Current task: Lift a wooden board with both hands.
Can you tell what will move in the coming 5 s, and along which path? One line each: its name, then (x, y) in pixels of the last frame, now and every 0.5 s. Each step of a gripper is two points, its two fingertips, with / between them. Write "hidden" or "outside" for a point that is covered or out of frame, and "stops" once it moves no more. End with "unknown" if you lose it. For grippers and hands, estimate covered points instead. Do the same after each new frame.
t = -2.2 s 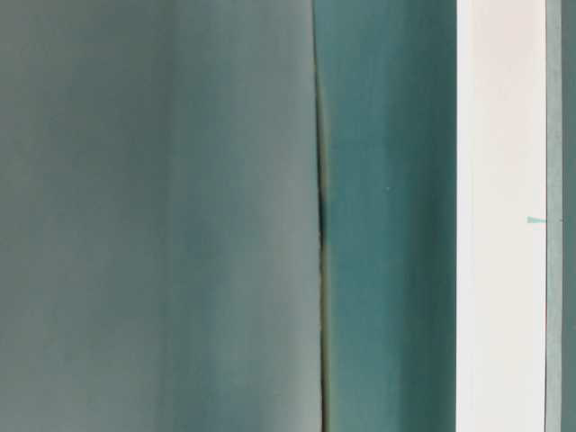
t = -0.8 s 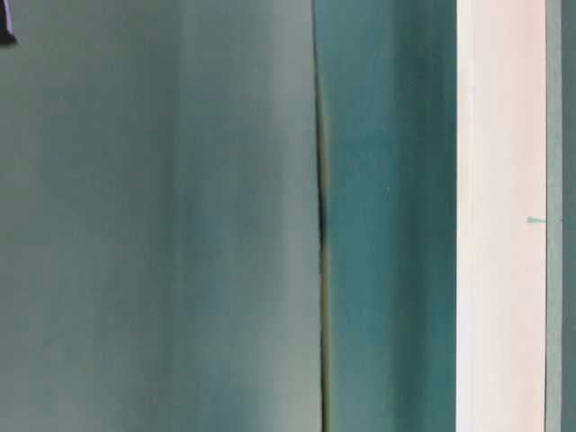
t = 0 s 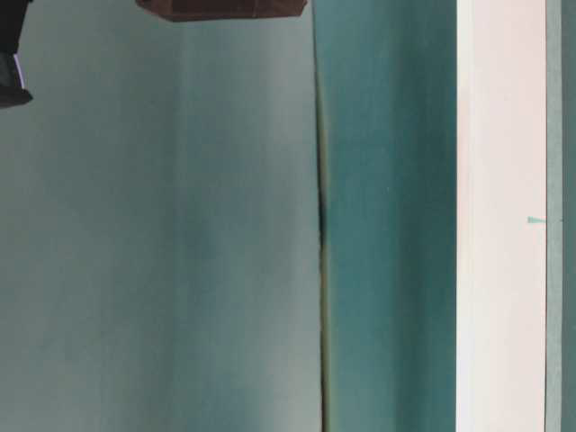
white wooden board: (501, 220) (501, 220) (501, 220) (501, 220) (501, 220) (501, 220) (500, 220) (466, 218) (370, 219) (255, 222) (149, 230)
right gripper: (304, 5)/(297, 0) outside (432, 0)/(434, 0) (487, 3)/(496, 0) (510, 8)/(522, 0) (520, 2)/(529, 0) (520, 1)/(529, 0) (488, 1)/(498, 0) (393, 1)/(404, 0) (277, 0)/(289, 0) (170, 0)/(183, 0)

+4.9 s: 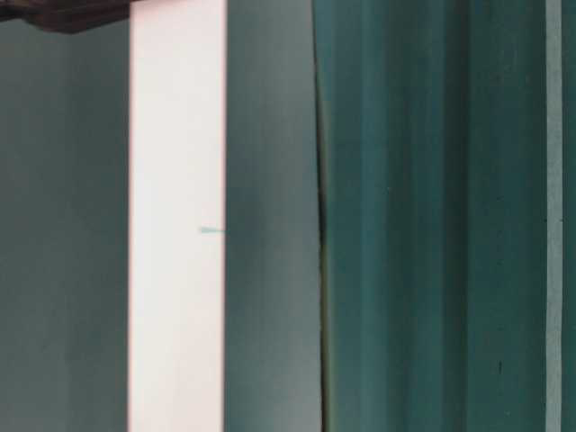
white wooden board: (176, 229) (69, 231) (26, 233) (0, 234) hidden hidden hidden (125, 238) (256, 239) (354, 235) (418, 228)
right gripper: (198, 0)/(211, 0) (88, 0)/(103, 0) outside outside outside outside outside (143, 6)/(157, 1) (276, 16)/(291, 7) (369, 21)/(385, 11) (432, 13)/(446, 3)

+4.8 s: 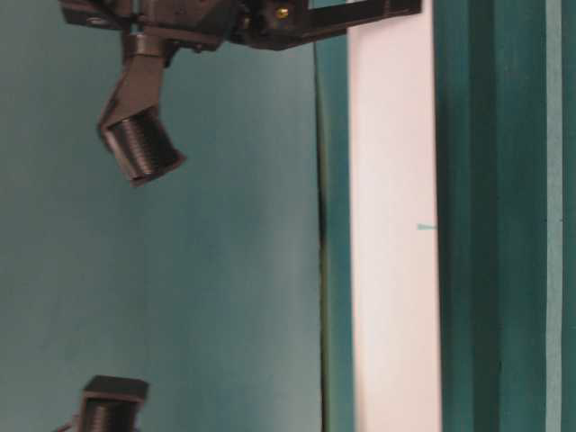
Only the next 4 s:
white wooden board: (394, 228) (450, 228) (481, 225) (496, 224) (496, 220) stops
right gripper: (407, 15)/(421, 5) (467, 11)/(481, 0) (500, 5)/(513, 0) (517, 4)/(528, 0) (516, 0)/(528, 0) (485, 5)/(493, 0) (455, 10)/(459, 0) (328, 31)/(328, 25) (176, 56)/(172, 57)

